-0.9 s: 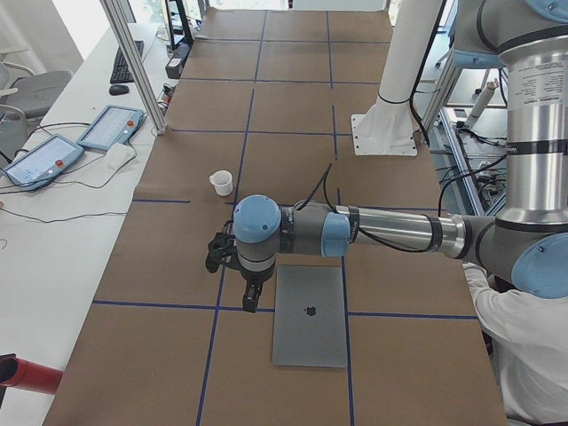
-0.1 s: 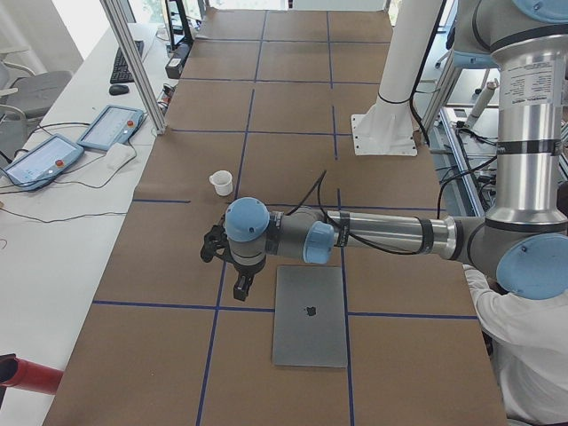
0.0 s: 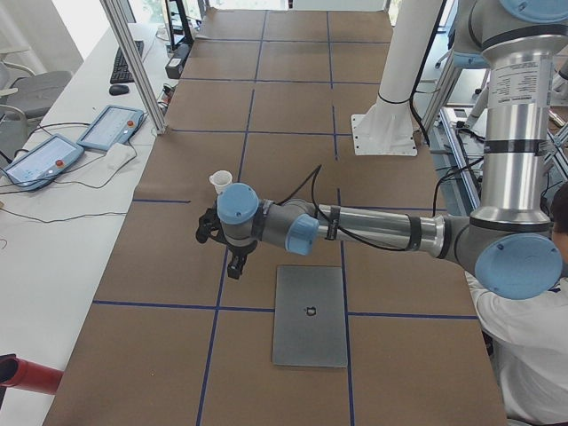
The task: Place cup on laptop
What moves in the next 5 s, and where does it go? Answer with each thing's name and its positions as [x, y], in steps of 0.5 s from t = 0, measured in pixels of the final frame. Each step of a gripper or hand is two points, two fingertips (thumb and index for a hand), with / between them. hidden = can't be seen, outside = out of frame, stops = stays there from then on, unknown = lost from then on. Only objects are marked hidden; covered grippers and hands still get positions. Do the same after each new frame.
white cup with handle: [222, 183] hidden [222, 183] [222, 183] [222, 182] [225, 185] [246, 217] [267, 249] [285, 277] [298, 299] [306, 310]
black robot gripper: [233, 279]/[234, 273] [218, 211]/[219, 206] [210, 180]/[211, 175] [206, 183]/[207, 178] [204, 185]/[204, 180] [212, 186]/[212, 183] [230, 218]/[231, 215] [249, 250]/[250, 246] [266, 280]/[267, 276] [281, 308]/[282, 304] [289, 322]/[290, 318]

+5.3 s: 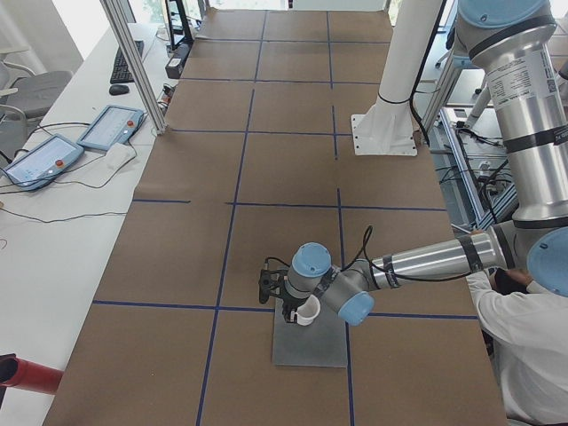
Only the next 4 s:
black robot gripper: [290, 322]/[291, 319] [293, 320]/[294, 315] [286, 313]/[287, 308] [279, 306]/[280, 301] stops
human hand on the left: [479, 232]/[470, 232] outside outside outside outside outside outside outside [513, 292]/[504, 289]
human hand on the right: [510, 260]/[499, 263] [512, 261]/[500, 263] [510, 259]/[498, 261] [508, 256]/[495, 259] [509, 258]/[496, 260] [511, 260]/[498, 261] [515, 265]/[501, 266] [523, 275]/[505, 276] [527, 280]/[508, 281]

